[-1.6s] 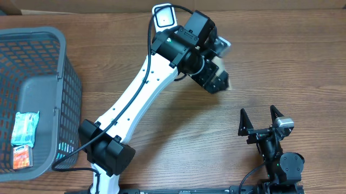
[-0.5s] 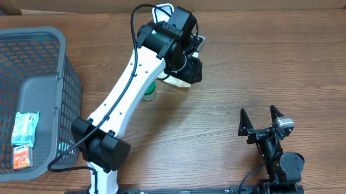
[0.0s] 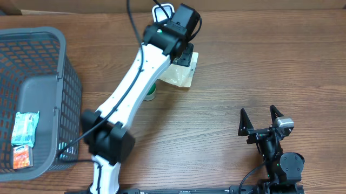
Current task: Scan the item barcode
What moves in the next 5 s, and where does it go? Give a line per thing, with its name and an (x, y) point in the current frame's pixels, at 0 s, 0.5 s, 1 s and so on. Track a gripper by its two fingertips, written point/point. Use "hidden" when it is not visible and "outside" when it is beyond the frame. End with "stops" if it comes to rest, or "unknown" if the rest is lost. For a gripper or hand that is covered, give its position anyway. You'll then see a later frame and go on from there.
translucent white pouch: (172, 67) (170, 66) (168, 65) (169, 66) (175, 70) (187, 79) (191, 84) stops
robot's left gripper: (164, 54)/(183, 57) (176, 69)/(192, 74) (184, 69)/(195, 73) (185, 80)/(188, 81) (196, 89)/(196, 89) (211, 100)/(211, 100) (209, 99)/(224, 103) (185, 52)/(208, 54) (50, 61)/(78, 49) outside/(13, 87) (16, 129)/(36, 114)

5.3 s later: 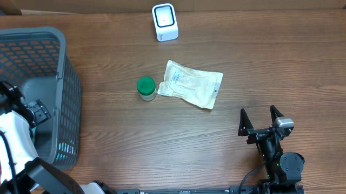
teal wipes packet: (25, 129) (25, 129) hidden (38, 119) (38, 119) (38, 119) (38, 118) (37, 116) (33, 86) (79, 80) (120, 105)
robot's left gripper: (23, 126)/(43, 114) (15, 132)/(33, 123) (22, 131)/(33, 126) (33, 123)/(34, 123) (16, 47)/(16, 47) (18, 112)/(32, 102) (36, 132)/(49, 123) (42, 129)/(43, 129) (19, 84)/(19, 84) (107, 97)/(107, 97) (111, 118)/(125, 114)

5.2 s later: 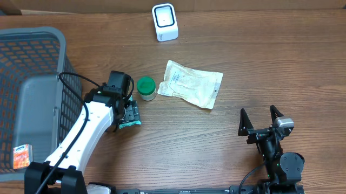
small teal tissue pack: hidden hidden hidden hidden (36, 154) (36, 154) (38, 156) (38, 157) hidden (106, 57) (157, 96)
small orange tissue pack: (22, 157) (14, 158) (1, 159) hidden hidden hidden hidden hidden (1, 162) stops
gray plastic basket: (34, 102) (27, 104) (18, 107) stops
robot's left gripper: (107, 121)/(131, 115) (71, 102)/(99, 94) (52, 101)/(80, 94) (33, 85)/(69, 69) outside (1, 167)/(9, 138) (31, 173)/(38, 149) (37, 161)/(37, 161) outside (112, 53)/(112, 52) (165, 96)/(165, 96)

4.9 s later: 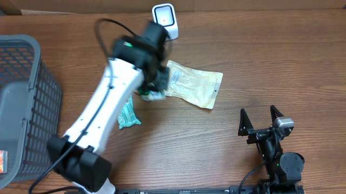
small teal tissue pack: (154, 92) (169, 112) stops
robot's left gripper: (159, 88)/(159, 88) (168, 110)/(170, 110) (160, 110)/(178, 113) (153, 85)/(181, 87) (11, 62)/(39, 40) outside/(3, 90) outside outside/(4, 142) outside/(7, 146) (1, 157)/(1, 157) outside

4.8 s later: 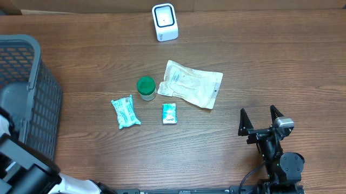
gray plastic basket: (19, 109) (19, 109) (19, 109) (19, 109) (19, 109) (19, 109) (17, 109) (12, 108) (8, 107) stops
robot's left gripper: (10, 137)/(10, 137) outside (113, 61)/(113, 61) (153, 105)/(160, 107) (132, 96)/(160, 97) (65, 96)/(94, 90) (46, 91)/(76, 86) (37, 95)/(67, 88) (56, 87)/(84, 81) (69, 85)/(97, 81) (69, 85)/(97, 81)

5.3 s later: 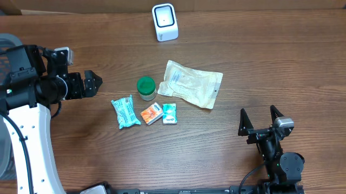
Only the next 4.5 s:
robot's right gripper: (243, 110)/(271, 106) (243, 110)/(271, 106) (239, 112)/(265, 106) (244, 109)/(272, 101) (223, 94)/(239, 90) (192, 105)/(205, 106) (163, 113)/(173, 113) (152, 118)/(163, 121) (146, 119)/(156, 123) (151, 121)/(155, 122)

